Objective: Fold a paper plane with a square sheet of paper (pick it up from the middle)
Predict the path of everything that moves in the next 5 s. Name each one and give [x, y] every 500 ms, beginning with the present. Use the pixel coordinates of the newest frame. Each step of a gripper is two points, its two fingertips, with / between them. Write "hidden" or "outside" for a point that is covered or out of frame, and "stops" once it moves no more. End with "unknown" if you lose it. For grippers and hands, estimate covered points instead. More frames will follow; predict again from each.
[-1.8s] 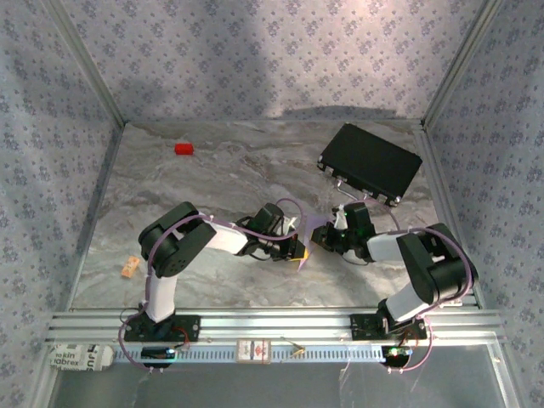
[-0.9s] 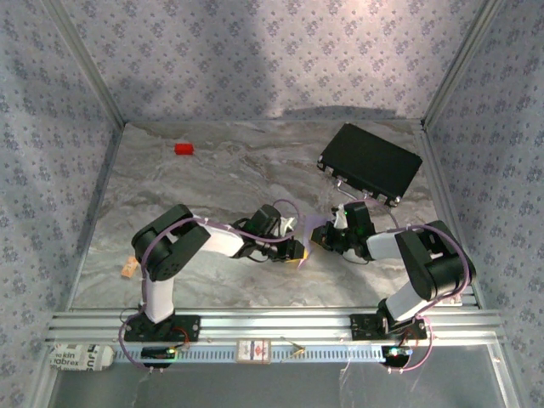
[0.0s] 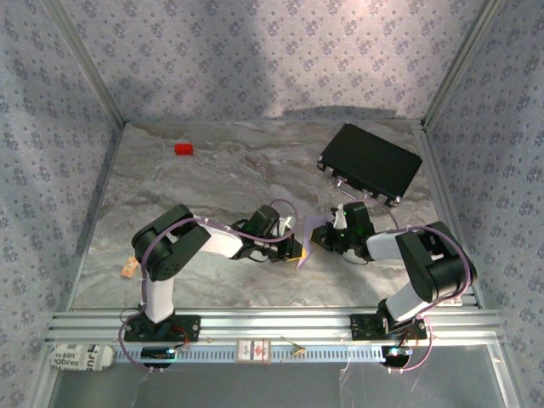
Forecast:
robot's left gripper: [304, 256]/[304, 256] [305, 257]/[305, 257] [304, 264]/[304, 264] [304, 265]/[304, 265] [303, 267]/[303, 267] [302, 269]/[302, 269] [302, 270]/[302, 270] [299, 274]/[300, 274] [298, 267]/[298, 267] [314, 253]/[314, 252] [317, 251]/[317, 251]

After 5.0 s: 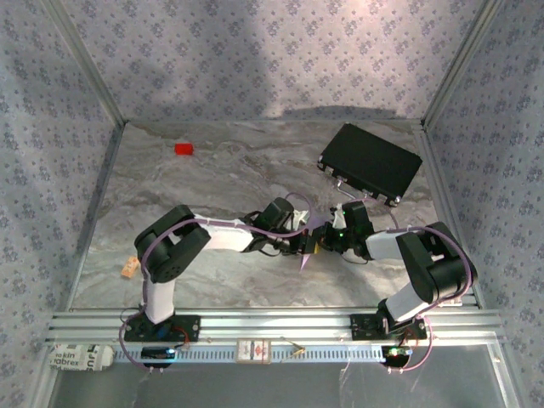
robot's left gripper: [317, 251]/[317, 251] [314, 260]/[314, 260] [309, 265]/[309, 265] [303, 270]/[303, 270] [296, 277]/[296, 277] [293, 268]/[293, 268] [310, 250]/[310, 250] [306, 256]/[306, 256] stops
robot's right gripper: [310, 238]/[311, 238] [310, 238]/[311, 238] [311, 238]/[311, 238] [311, 238]/[311, 239] [311, 238]/[311, 239] [311, 238]/[312, 239] [311, 238]/[312, 239] [315, 238]/[316, 239] [310, 237]/[311, 238] [311, 237]/[311, 238] [322, 224]/[323, 225]

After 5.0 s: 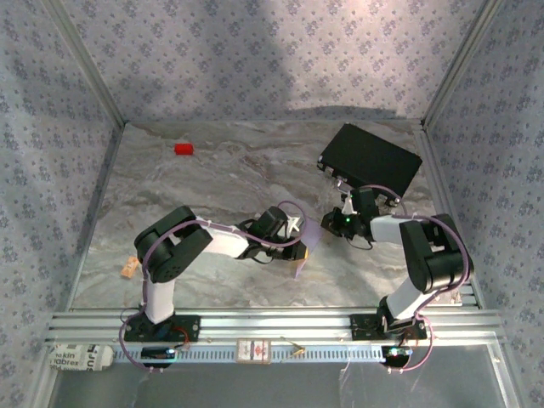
robot's right gripper: [322, 224]/[323, 225] [328, 215]/[329, 216] [315, 227]/[316, 227] [321, 227]/[322, 227] [321, 220]/[322, 220] [310, 239]/[310, 239] [307, 244]/[308, 244] [307, 243]/[307, 243] stops

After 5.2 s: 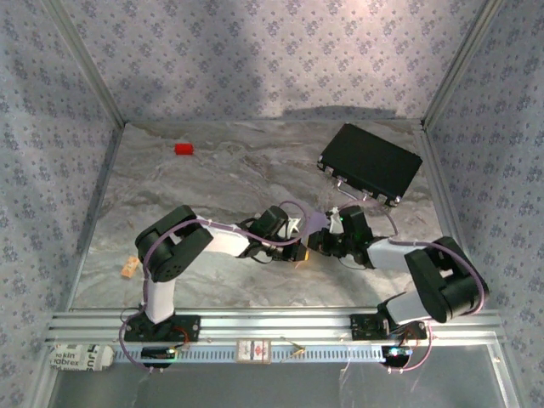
robot's left gripper: [306, 258]/[306, 258] [306, 258]/[306, 258] [306, 258]/[306, 258] [306, 258]/[306, 258] [306, 244]/[307, 244] [309, 245]/[309, 245] [308, 246]/[308, 246] [303, 250]/[303, 250] [290, 234]/[296, 233] [285, 251]/[292, 249] [290, 251]/[297, 249]
robot's right gripper: [306, 243]/[306, 243] [312, 238]/[313, 238] [313, 230]/[315, 231] [317, 229]/[317, 230] [314, 229]/[314, 229] [313, 229]/[313, 229] [322, 218]/[323, 219] [326, 208]/[328, 210] [319, 230]/[326, 234] [311, 245]/[317, 248] [308, 249]/[311, 251]

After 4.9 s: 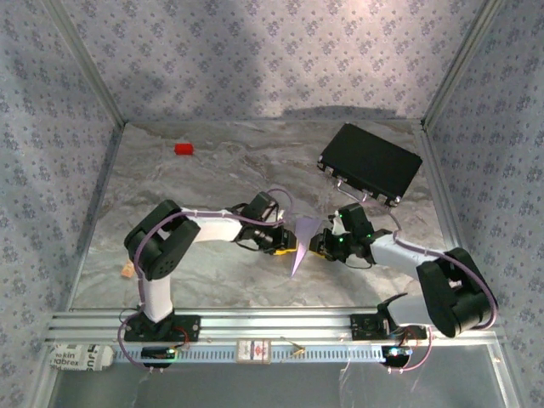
purple folded paper: [304, 239] [304, 239] [304, 239] [303, 240] [294, 240] [275, 237] [263, 236] [261, 237] [260, 237] [261, 235] [264, 232]
robot's left gripper: [290, 251]/[296, 249] [294, 251]/[299, 249] [297, 251]/[300, 249] [299, 254]/[302, 253] [287, 243]/[288, 243] [262, 238]/[262, 238] [258, 243]/[259, 243] [257, 245]/[259, 245] [257, 246]/[260, 246] [257, 245]/[264, 245] [258, 241]/[268, 241]
robot's right gripper: [308, 249]/[311, 251] [307, 251]/[309, 253] [307, 251]/[309, 252] [309, 252]/[312, 254] [316, 245]/[319, 247] [306, 236]/[310, 237] [305, 239]/[308, 241] [304, 240]/[307, 242] [303, 241]/[307, 243] [305, 240]/[308, 242] [312, 233]/[316, 235]

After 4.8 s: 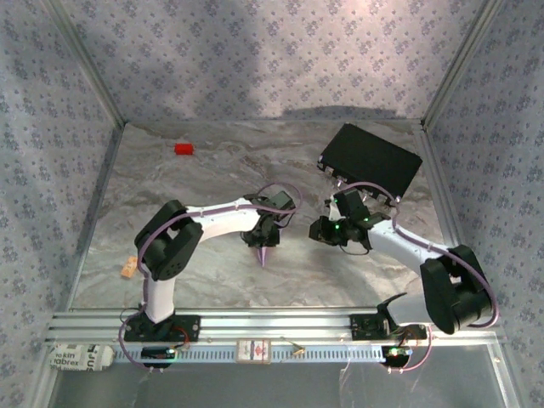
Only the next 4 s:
robot's left gripper: [257, 243]/[267, 243] [259, 238]/[270, 238] [260, 230]/[273, 229] [227, 208]/[254, 207] [153, 210]/[183, 203] [153, 204]/[182, 200] [155, 200]/[183, 197] stops
robot's right gripper: [310, 235]/[314, 236] [314, 231]/[318, 232] [329, 220]/[338, 223] [352, 195]/[383, 198] [355, 201]/[383, 199] [357, 201]/[386, 199] [363, 196]/[392, 197] stops

